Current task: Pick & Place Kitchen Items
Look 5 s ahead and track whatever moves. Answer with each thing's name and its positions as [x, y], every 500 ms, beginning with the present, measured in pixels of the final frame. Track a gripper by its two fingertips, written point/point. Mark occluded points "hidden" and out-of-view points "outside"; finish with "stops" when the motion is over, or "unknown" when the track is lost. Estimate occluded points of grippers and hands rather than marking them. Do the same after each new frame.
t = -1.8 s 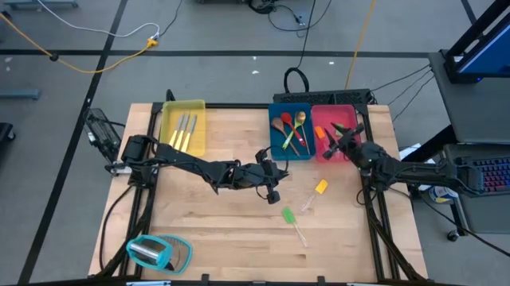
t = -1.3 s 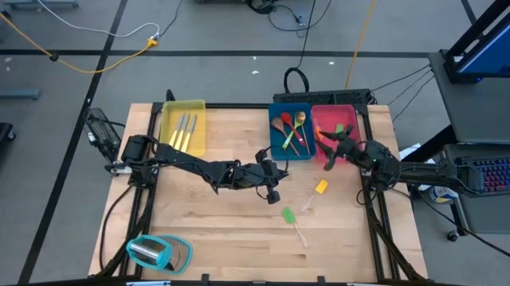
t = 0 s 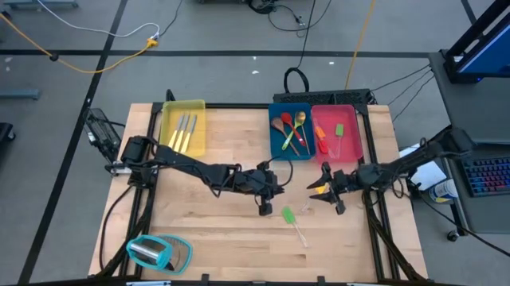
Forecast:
robot's right gripper: [310, 198]/[308, 190] [303, 211]/[301, 203] [312, 203]/[310, 193] [313, 203]/[311, 194] [311, 201]/[310, 201] [309, 203]/[307, 198] [316, 200]/[314, 192] [319, 196]/[317, 188] [317, 199]/[317, 192] [324, 192]/[324, 184] [325, 191]/[325, 187]

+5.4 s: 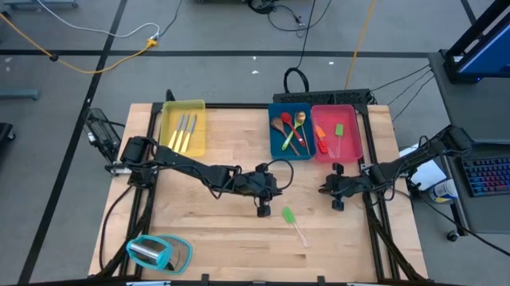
yellow silicone brush with clear handle: [316, 191] [307, 185] [325, 133] [328, 127] [331, 131] [333, 134] [332, 136] stops
robot's left gripper: [282, 191]/[282, 193] [282, 191]/[282, 193] [282, 191]/[282, 192] [282, 191]/[282, 193] [282, 191]/[282, 193] [282, 191]/[282, 192] [282, 191]/[282, 193] [282, 192]/[282, 193] [284, 192]/[284, 193] [283, 207]/[283, 208] [284, 200]/[283, 202]
robot's right gripper: [321, 190]/[321, 189] [308, 187]/[308, 185] [328, 134]/[329, 133] [332, 134]/[333, 133] [335, 141]/[336, 140] [331, 138]/[335, 137] [319, 133]/[325, 129] [307, 153]/[308, 146] [309, 193]/[306, 185] [303, 194]/[303, 187] [301, 188]/[303, 182]

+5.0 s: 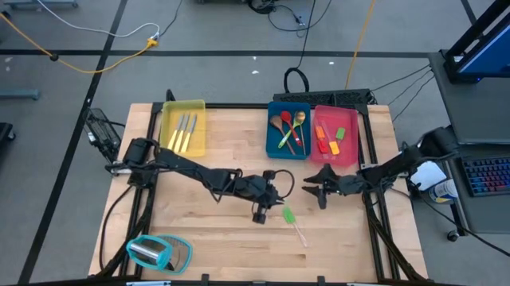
green spatula with clear handle: [294, 225] [294, 225] [294, 225] [294, 225] [293, 225] [292, 223] [294, 219] [308, 195] [325, 155] [332, 137] [333, 138]
robot's left gripper: [284, 200]/[283, 202] [287, 202]/[284, 211] [286, 192]/[284, 203] [272, 186]/[270, 195] [271, 181]/[269, 190] [272, 176]/[269, 186] [271, 179]/[269, 189] [271, 186]/[269, 195] [274, 197]/[272, 207] [280, 199]/[278, 209] [280, 197]/[279, 208]
robot's right gripper: [301, 188]/[303, 182] [302, 190]/[303, 183] [292, 211]/[291, 203] [288, 218]/[290, 210] [286, 219]/[289, 212] [285, 216]/[286, 212] [285, 214]/[286, 214] [297, 186]/[297, 186] [319, 136]/[320, 136] [325, 120]/[326, 119] [333, 120]/[334, 119]

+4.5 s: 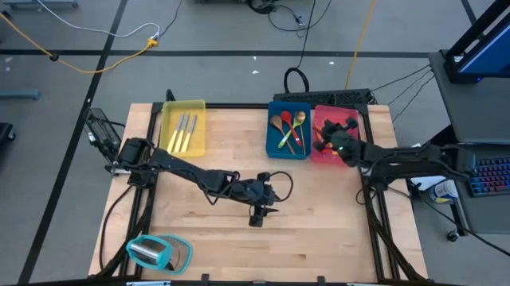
robot's left gripper: [280, 199]/[278, 209] [280, 197]/[279, 208] [280, 195]/[279, 206] [279, 185]/[278, 196] [264, 170]/[264, 181] [229, 144]/[233, 155] [197, 136]/[202, 145] [189, 141]/[193, 150] [186, 145]/[188, 155] [186, 147]/[187, 157] [191, 154]/[192, 165]
robot's right gripper: [325, 120]/[326, 119] [333, 120]/[334, 119] [337, 126]/[340, 125] [319, 125]/[323, 122] [304, 141]/[305, 138] [291, 154]/[291, 153] [299, 151]/[299, 150] [316, 152]/[316, 152] [326, 153]/[326, 152] [332, 154]/[332, 153] [332, 154]/[333, 154]

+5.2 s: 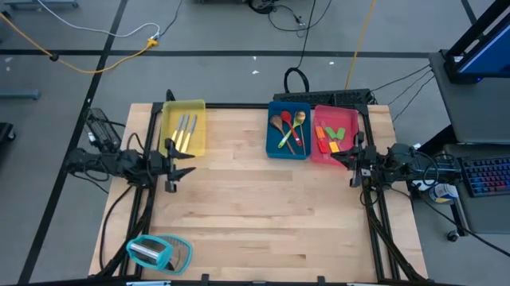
robot's right gripper: [332, 154]/[332, 154] [322, 159]/[322, 159] [321, 162]/[321, 161] stops

